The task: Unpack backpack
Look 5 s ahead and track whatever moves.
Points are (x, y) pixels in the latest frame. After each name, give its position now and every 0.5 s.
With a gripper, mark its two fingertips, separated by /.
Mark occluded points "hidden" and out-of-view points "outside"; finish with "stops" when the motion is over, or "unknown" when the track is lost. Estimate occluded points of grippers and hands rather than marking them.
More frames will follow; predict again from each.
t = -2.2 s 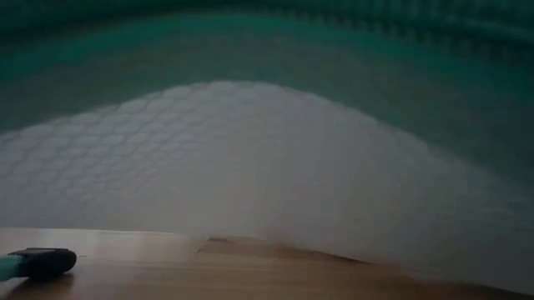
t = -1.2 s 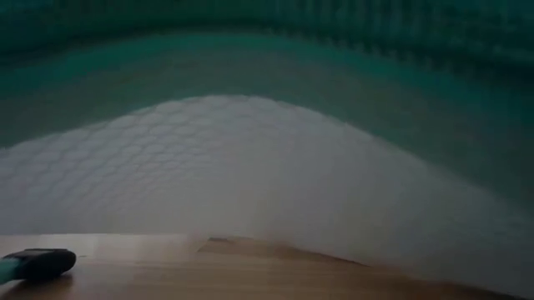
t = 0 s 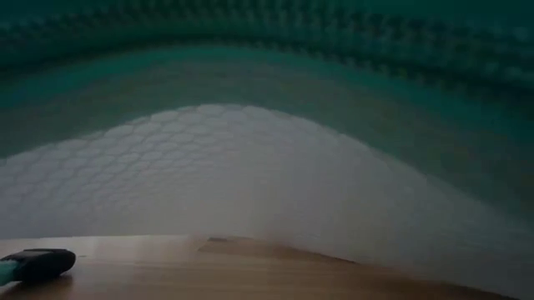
white mesh pouch with teal zipper: (275, 156) (276, 154) (282, 138) (282, 138) (281, 141) (279, 144) (279, 145) (281, 141) stops
robot's left gripper: (344, 88)/(345, 88) (344, 88)/(344, 88) (344, 88)/(344, 89) (346, 86)/(347, 86) (350, 83)/(351, 83) (350, 82)/(350, 83) (350, 83)/(350, 83) (350, 82)/(350, 82) (352, 81)/(353, 81) (349, 88)/(349, 88) (352, 79)/(352, 79)
robot's right gripper: (364, 87)/(368, 118) (347, 130)/(353, 155) (355, 169)/(373, 178) (349, 146)/(369, 151) (356, 166)/(367, 173) (376, 130)/(382, 143) (386, 128)/(385, 142) (370, 106)/(378, 118) (349, 138)/(368, 141) (334, 166)/(351, 165) (323, 161)/(326, 160)

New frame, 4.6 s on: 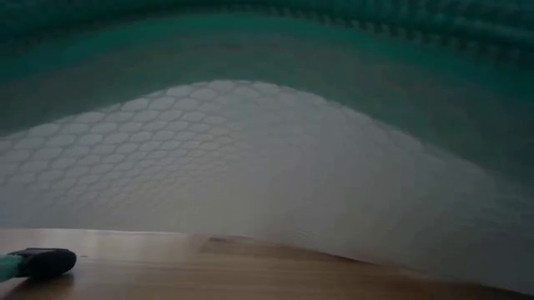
robot's left gripper: (347, 90)/(348, 90) (352, 77)/(353, 77) (357, 64)/(358, 64) (364, 48)/(365, 47) (369, 35)/(370, 34) (362, 36)/(377, 23) (302, 30)/(317, 17) (247, 99)/(265, 89) (249, 143)/(265, 125) (249, 144)/(265, 132) (256, 144)/(270, 133)
robot's right gripper: (334, 167)/(349, 163) (321, 154)/(323, 154) (329, 132)/(329, 132) (320, 128)/(320, 128) (328, 147)/(328, 147) stops

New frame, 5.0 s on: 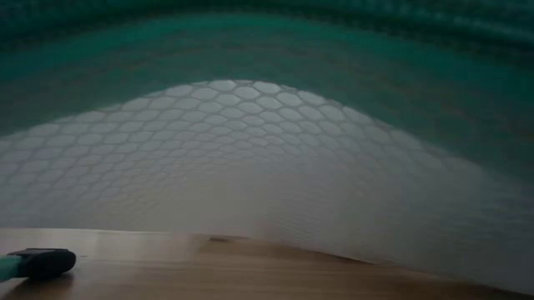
robot's left gripper: (256, 147)/(271, 136) (259, 149)/(272, 141) (266, 145)/(266, 145) (279, 98)/(279, 98) (284, 41)/(284, 41) (287, 18)/(287, 18) (284, 31)/(284, 31) stops
robot's right gripper: (329, 151)/(329, 151) (329, 151)/(329, 151) (328, 150)/(328, 150) (328, 150)/(328, 150) (331, 135)/(331, 135) (331, 134)/(331, 134) (328, 135)/(331, 136) (324, 135)/(336, 140) (319, 159)/(335, 163) (317, 155)/(335, 167) (317, 170)/(334, 174)

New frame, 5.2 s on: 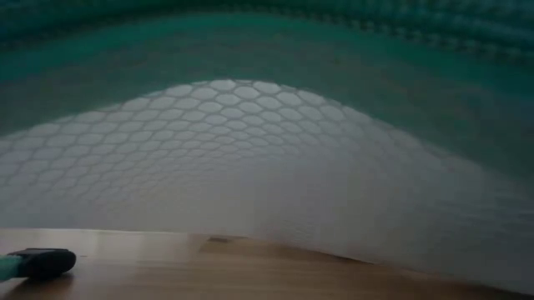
robot's right gripper: (323, 166)/(339, 164) (324, 170)/(339, 170) (325, 178)/(339, 176) (329, 179)/(341, 172) (330, 197)/(339, 197) (332, 199)/(339, 198) (335, 181)/(339, 182) (352, 140)/(351, 143) (409, 104)/(397, 111) (488, 46)/(468, 68) (520, 129)/(514, 132)

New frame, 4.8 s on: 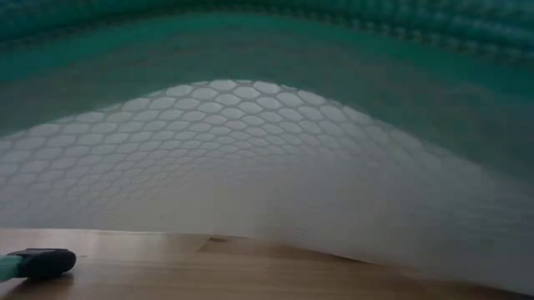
robot's left gripper: (286, 32)/(286, 32) (289, 28)/(289, 28) (290, 27)/(290, 27) (289, 29)/(289, 29) (288, 32)/(288, 32) (288, 32)/(288, 32) (288, 32)/(288, 32) (297, 17)/(297, 17) outside (136, 117)/(136, 117) outside
robot's right gripper: (514, 85)/(497, 97) (460, 135)/(479, 134) (430, 164)/(460, 159) (424, 190)/(450, 181) (418, 186)/(440, 175) (417, 186)/(440, 176) (411, 188)/(440, 177) (372, 135)/(397, 134) (365, 42)/(374, 75) outside/(407, 63) outside/(368, 32)

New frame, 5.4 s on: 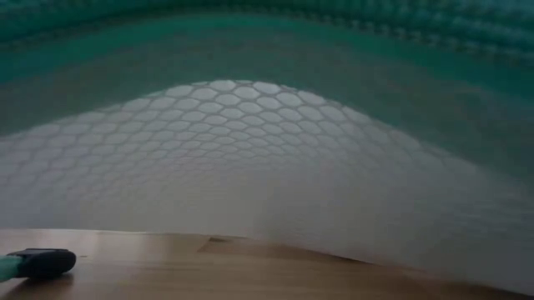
white mesh pouch with teal zipper: (282, 138) (282, 138) (282, 138) (284, 138) (295, 138) (300, 137) (339, 135) (379, 139) (409, 135) stops
robot's left gripper: outside outside outside outside (78, 172)/outside (163, 170)/outside (168, 153)/(123, 192) (204, 135)/(202, 138) (279, 44)/(279, 44) (273, 27)/(273, 27) (274, 27)/(274, 27)
robot's right gripper: outside/(345, 25) outside outside outside outside outside outside outside outside outside outside/(283, 105)

